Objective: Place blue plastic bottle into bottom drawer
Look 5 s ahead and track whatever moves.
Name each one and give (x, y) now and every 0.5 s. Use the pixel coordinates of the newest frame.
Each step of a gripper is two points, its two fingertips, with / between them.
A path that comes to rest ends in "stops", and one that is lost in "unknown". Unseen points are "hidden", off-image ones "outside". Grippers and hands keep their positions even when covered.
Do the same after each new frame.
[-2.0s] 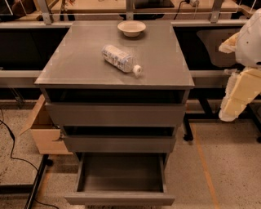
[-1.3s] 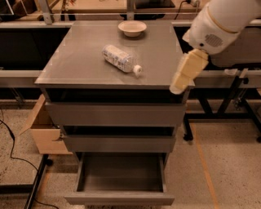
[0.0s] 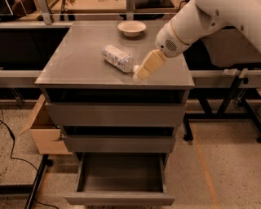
clear plastic bottle: (121, 60) (121, 60) (121, 60) (121, 60) (121, 60) (119, 61) (119, 61) (119, 66) (119, 71) (119, 91) (119, 109)
robot gripper: (137, 79)/(158, 40) (121, 74)/(142, 40) (109, 69)/(130, 40) (104, 67)/(125, 40) (103, 65)/(123, 42) (107, 63)/(119, 49) (110, 62)/(119, 50) (111, 69)/(118, 54) (111, 76)/(117, 59) (110, 95)/(116, 79) (111, 113)/(116, 98)

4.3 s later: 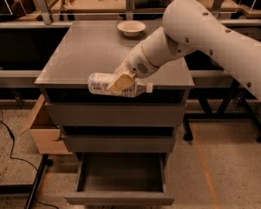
clear plastic bottle: (118, 85) (119, 103) (121, 110) (124, 118) (129, 133) (132, 148) (131, 154) (130, 157) (130, 165) (130, 171) (128, 174)
robot gripper: (110, 89)/(115, 73) (111, 107)/(116, 91) (112, 115)/(117, 99) (115, 122)/(121, 106) (122, 138)/(127, 123) (125, 153)/(130, 139) (124, 158)/(129, 145) (124, 162)/(129, 148) (125, 169)/(129, 155) (125, 176)/(128, 162) (123, 179)/(127, 165)

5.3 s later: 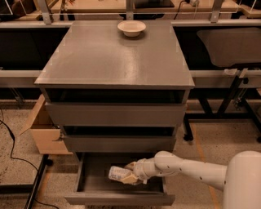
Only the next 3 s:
clear plastic bottle: (126, 176) (125, 176) (123, 177) (123, 176) (123, 176) (122, 177) (120, 178)
robot gripper: (122, 180)/(126, 167) (121, 180)/(125, 168) (119, 180)/(123, 169) (119, 180)/(123, 168) (119, 180)/(123, 168) (119, 185)/(126, 165) (119, 189)/(129, 161)

